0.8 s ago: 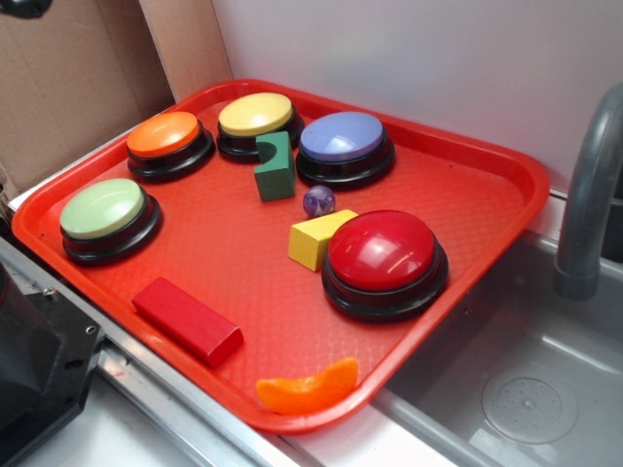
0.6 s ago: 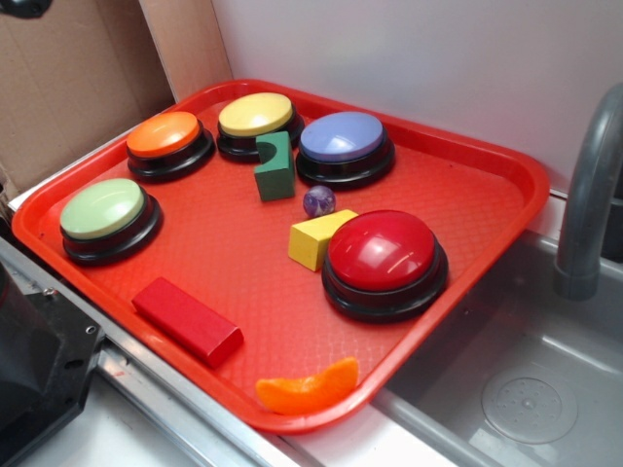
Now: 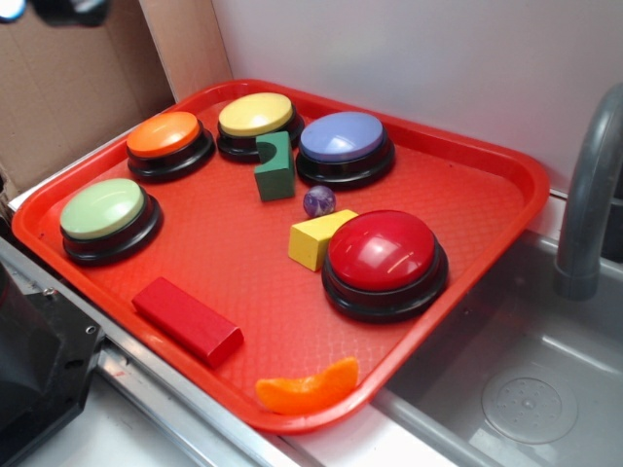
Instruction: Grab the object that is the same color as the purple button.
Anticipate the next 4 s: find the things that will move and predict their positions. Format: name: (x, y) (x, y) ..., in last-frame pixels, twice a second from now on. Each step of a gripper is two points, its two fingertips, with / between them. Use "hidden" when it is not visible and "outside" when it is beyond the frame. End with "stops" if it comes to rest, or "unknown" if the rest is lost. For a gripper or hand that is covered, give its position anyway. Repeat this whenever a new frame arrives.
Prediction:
purple marble: (318, 202) (318, 202) (318, 202) (318, 202) (322, 201) (313, 202) (302, 183) (212, 81) (158, 19)
robot's right gripper: (26, 29)/(95, 28) (122, 73)/(208, 49) (233, 144)/(309, 115) (272, 198)/(346, 172) (283, 228)/(354, 205) (294, 224)/(347, 207) (290, 198)/(332, 187) (229, 90)/(273, 88) (136, 30)/(174, 32)

